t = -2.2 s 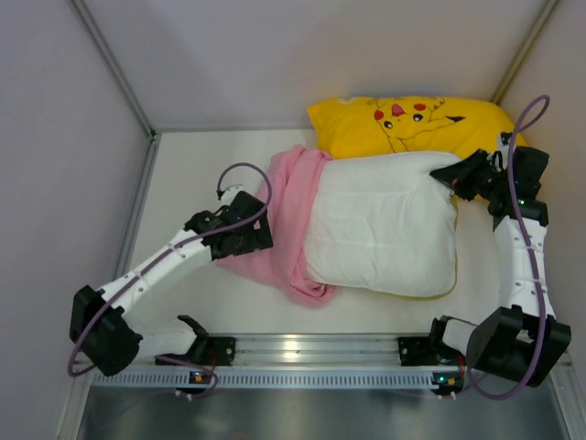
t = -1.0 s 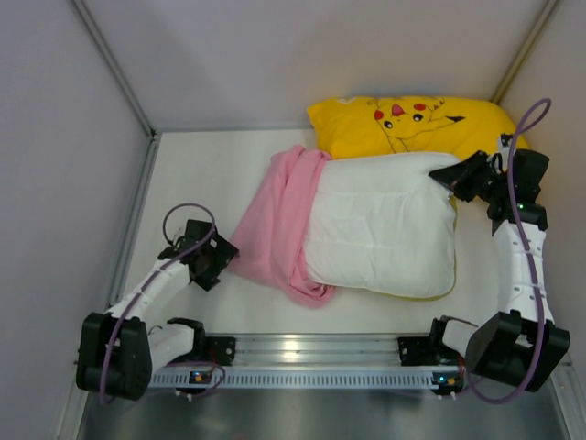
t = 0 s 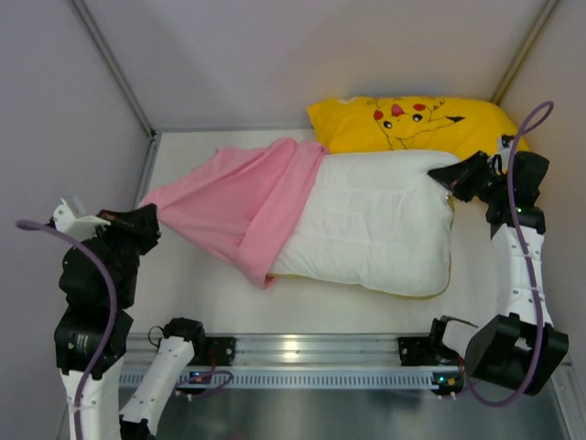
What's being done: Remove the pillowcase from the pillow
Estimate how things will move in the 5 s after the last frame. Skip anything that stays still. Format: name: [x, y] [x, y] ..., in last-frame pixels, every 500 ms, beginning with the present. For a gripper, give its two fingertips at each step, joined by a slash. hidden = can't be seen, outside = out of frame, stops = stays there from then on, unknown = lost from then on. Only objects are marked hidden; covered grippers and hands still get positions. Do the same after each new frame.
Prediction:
pink pillowcase: [249, 202] [229, 218] [210, 227] [199, 226] [191, 228] [210, 224] [239, 211] [221, 209] [210, 211] [207, 211] [185, 232]
white pillow: [357, 220] [354, 222] [357, 222] [355, 221] [355, 222] [353, 221] [338, 223] [311, 233] [296, 247] [294, 250] [292, 254]
robot's left gripper: [152, 204]/[152, 204] [91, 233]/[91, 233] [41, 246]/[41, 246] [4, 264]/[4, 264] outside [1, 262]/[1, 262] [209, 207]/[210, 207] [209, 188]/[246, 188] [226, 173]/[258, 181] [230, 173]/[251, 177] [193, 187]/[193, 187]
robot's right gripper: [431, 172]/[432, 173] [428, 173]/[429, 174] [429, 172]/[430, 173] [428, 172]/[429, 173] [428, 172]/[429, 173] [426, 172]/[427, 173] [406, 175]/[407, 176] [371, 191]/[372, 191] [355, 205]/[356, 205] [353, 209]/[353, 209] [355, 211]/[356, 210]

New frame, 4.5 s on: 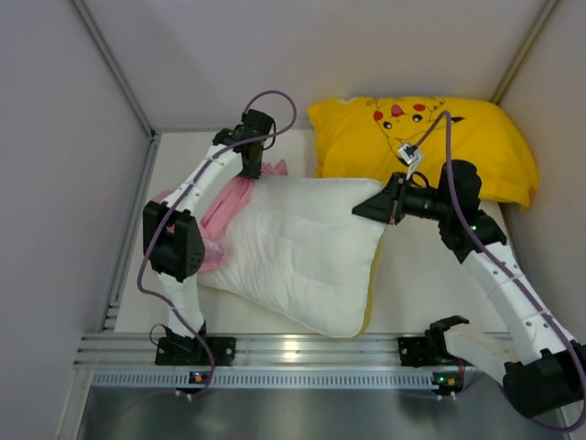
pink pillowcase: [207, 211] [183, 234] [180, 236] [183, 235] [183, 236] [177, 234] [172, 231] [170, 234] [132, 254] [120, 264] [117, 270]
white pillow: [294, 250] [292, 254] [325, 232] [339, 212] [323, 213] [315, 207] [304, 204] [277, 216] [229, 244] [232, 247] [240, 242]
robot's left gripper: [235, 175]/[247, 177] [187, 186]/[187, 186] [147, 170]/[147, 170] [143, 181]/[175, 171] [158, 166]/[183, 153] [267, 241]/[267, 241] [278, 258]/[278, 258] [255, 214]/[255, 214] [214, 188]/[214, 188] [250, 234]/[250, 234] [279, 230]/[279, 230]
robot's right gripper: [353, 209]/[353, 209] [356, 210]/[357, 210] [400, 191]/[402, 192] [409, 185]/[410, 186] [392, 188]/[394, 188] [389, 174]/[390, 175] [367, 185]/[368, 186] [327, 234]/[328, 234] [277, 268]/[278, 268] [308, 249]/[309, 249] [325, 257]/[326, 257]

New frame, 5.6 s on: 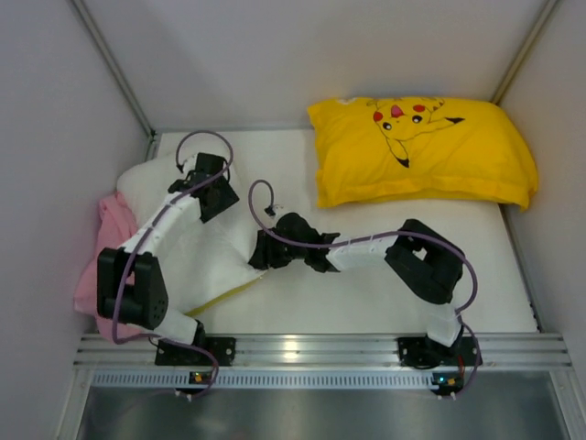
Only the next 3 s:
white pillow: [190, 229] [193, 229] [196, 228] [204, 214] [213, 194] stops
robot's left gripper: [213, 215]/[230, 203] [202, 217]/[228, 201] [215, 229]/[237, 214] [222, 216]/[243, 202] [221, 205]/[244, 190] [203, 200]/[228, 184] [214, 219]/[240, 203]
robot's right gripper: [249, 266]/[259, 264] [273, 276]/[297, 266] [256, 264]/[275, 250] [267, 255]/[276, 251] [235, 275]/[246, 269] [265, 246]/[289, 233] [307, 261]/[336, 249]

